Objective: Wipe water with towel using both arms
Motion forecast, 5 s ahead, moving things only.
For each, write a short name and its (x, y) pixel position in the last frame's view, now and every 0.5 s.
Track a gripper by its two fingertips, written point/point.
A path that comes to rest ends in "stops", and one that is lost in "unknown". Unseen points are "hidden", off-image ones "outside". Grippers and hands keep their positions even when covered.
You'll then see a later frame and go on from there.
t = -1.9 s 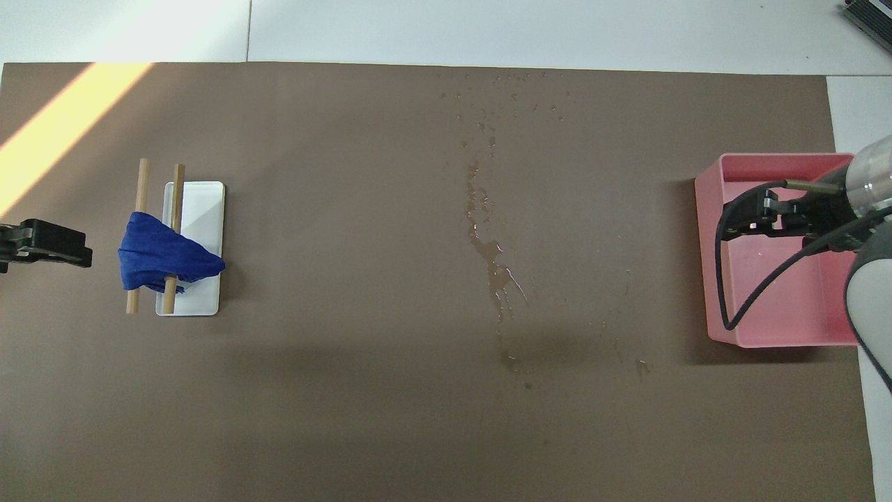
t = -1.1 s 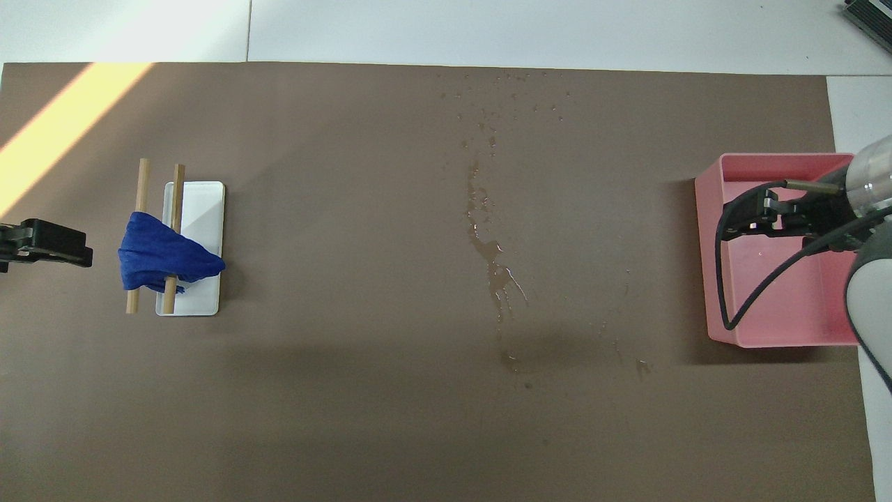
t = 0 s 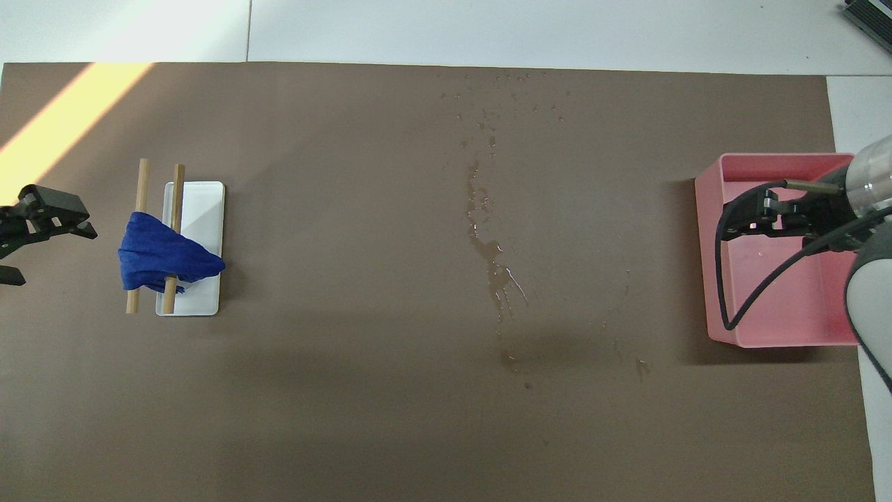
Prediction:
blue towel: (164, 255) (164, 255) (164, 255) (164, 255) (169, 256) (175, 260) (179, 253) (220, 239) (326, 244) (417, 239) (456, 229)
robot's left gripper: (86, 231)/(19, 274) (99, 231)/(62, 293) (122, 221)/(106, 283) (152, 221)/(142, 277) (159, 231)/(148, 283) (159, 248)/(156, 263) (152, 243)/(150, 252) (175, 215)/(175, 225) (300, 233)/(302, 243) (404, 242)/(409, 252) (432, 232)/(439, 242)
robot's right gripper: (802, 247)/(727, 233) (802, 247)/(727, 233) (802, 247)/(727, 233) (802, 247)/(727, 233) (802, 247)/(727, 233) (802, 247)/(727, 233) (802, 247)/(727, 233) (802, 247)/(727, 233) (807, 247)/(731, 232) (763, 237)/(692, 211) (652, 233)/(607, 179)

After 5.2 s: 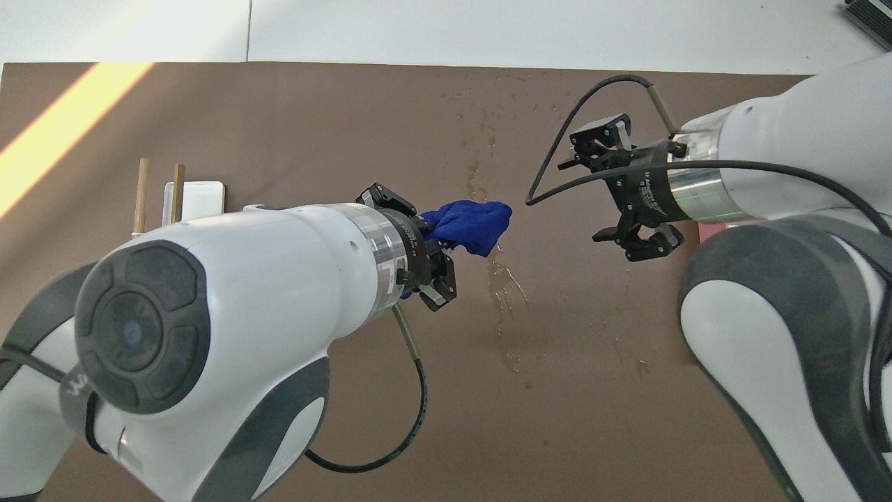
blue towel: (461, 227) (476, 216) (473, 217) (470, 216) (470, 211) (481, 152) (507, 105) (500, 101) (483, 124) (482, 141) (475, 182)
robot's left gripper: (434, 229)/(441, 238) (449, 217)/(456, 227) (462, 216)/(470, 225) (457, 211)/(469, 227) (385, 174)/(433, 237) (280, 161)/(316, 227) (200, 181)/(204, 252) (118, 224)/(74, 284) (53, 250)/outside (54, 242)/outside (25, 253)/outside
robot's right gripper: (599, 233)/(567, 168) (514, 244)/(502, 170) (479, 239)/(472, 196) (475, 221)/(473, 211) (482, 198)/(481, 188) (491, 136)/(491, 127) (512, 83)/(511, 75) (510, 69)/(508, 62) (479, 118)/(477, 112) (486, 157)/(484, 152) (478, 210)/(475, 205)

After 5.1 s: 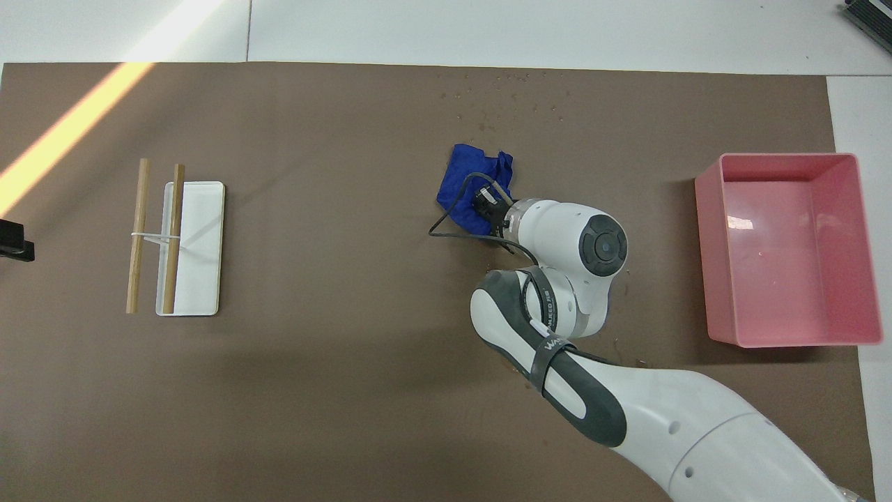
blue towel: (474, 188) (489, 256) (502, 313) (542, 342) (655, 322) (771, 272) (814, 256) (822, 271) (783, 277) stops
robot's left gripper: (24, 251)/outside (27, 247)/outside (32, 245)/outside (46, 246)/outside (42, 245)/outside (45, 244)/outside (53, 238)/outside (52, 238)/outside (63, 238)/outside stops
robot's right gripper: (479, 219)/(476, 214) (500, 287)/(497, 282) (514, 353)/(510, 348) (544, 367)/(538, 363) (671, 304)/(665, 299) (794, 253)/(786, 251) (848, 236)/(839, 235) (838, 259)/(831, 258) (811, 260)/(776, 254) (793, 254)/(736, 243) (765, 248)/(699, 235)

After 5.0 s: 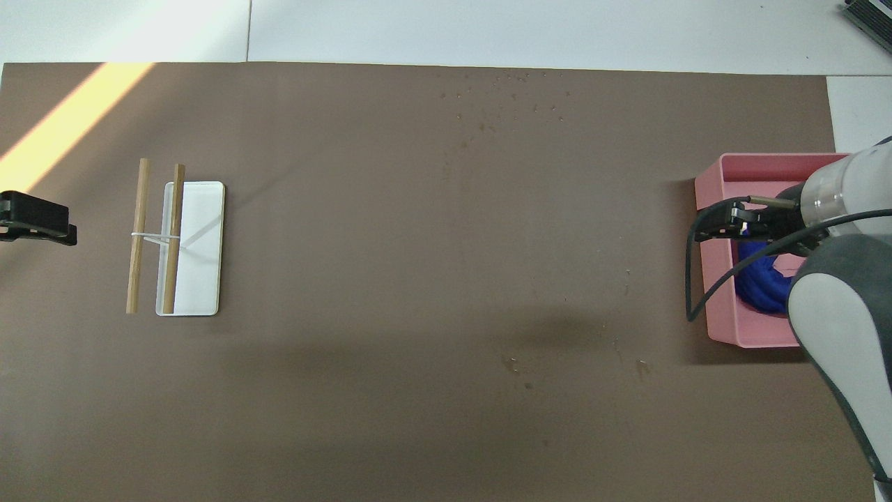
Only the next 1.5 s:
robot's right gripper: (765, 248)/(699, 235) (801, 240)/(729, 225) (815, 240)/(741, 225) (821, 243)/(747, 230)

